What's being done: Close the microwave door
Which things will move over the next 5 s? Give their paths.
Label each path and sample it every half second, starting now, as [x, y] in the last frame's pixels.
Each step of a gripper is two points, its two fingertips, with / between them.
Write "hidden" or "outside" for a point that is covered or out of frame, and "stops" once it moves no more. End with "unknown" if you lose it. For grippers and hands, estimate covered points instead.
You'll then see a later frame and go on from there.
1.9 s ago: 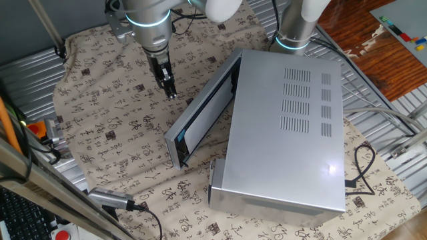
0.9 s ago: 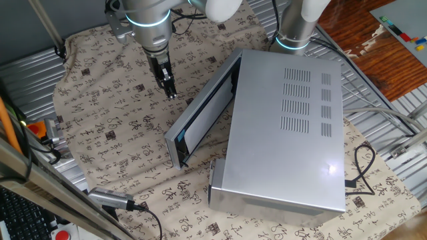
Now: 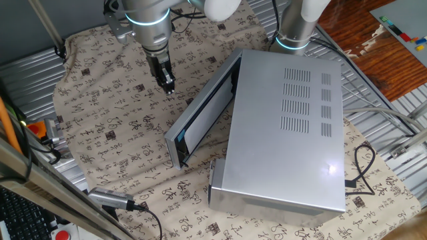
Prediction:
gripper: [169, 95]/[161, 82] [166, 90]/[164, 88] [165, 89]/[165, 89] [165, 89]/[165, 89] [165, 89]/[165, 89] [165, 86]/[165, 86] [165, 83]/[165, 83] [165, 83]/[165, 83] [165, 83]/[165, 83] [165, 83]/[165, 83] [169, 93]/[169, 93]

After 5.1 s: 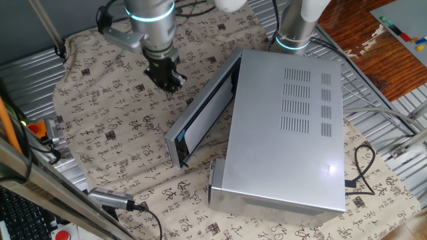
silver microwave door: [204, 111] [204, 111] [204, 111] [204, 111] [204, 111] [208, 113] [212, 115] [215, 116] [217, 117] [219, 117] [221, 118]
gripper: [169, 96]/[169, 96] [169, 98]/[169, 98] [169, 98]/[169, 98] [169, 100]/[169, 100] [175, 110]/[175, 110] [180, 118]/[180, 118] [190, 123]/[190, 123] [198, 126]/[198, 126] [198, 126]/[198, 126] [199, 128]/[199, 128] [203, 135]/[203, 135]

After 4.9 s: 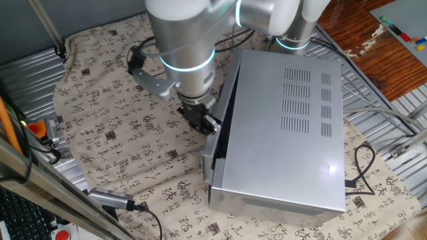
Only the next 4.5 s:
gripper: [202, 134]/[202, 134] [208, 141]/[208, 141] [211, 141]/[211, 141] [213, 140]/[213, 140] [215, 140]/[215, 140] [209, 132]/[209, 132] [197, 122]/[197, 122] [197, 122]/[197, 122] [184, 112]/[184, 112] [177, 104]/[177, 104]

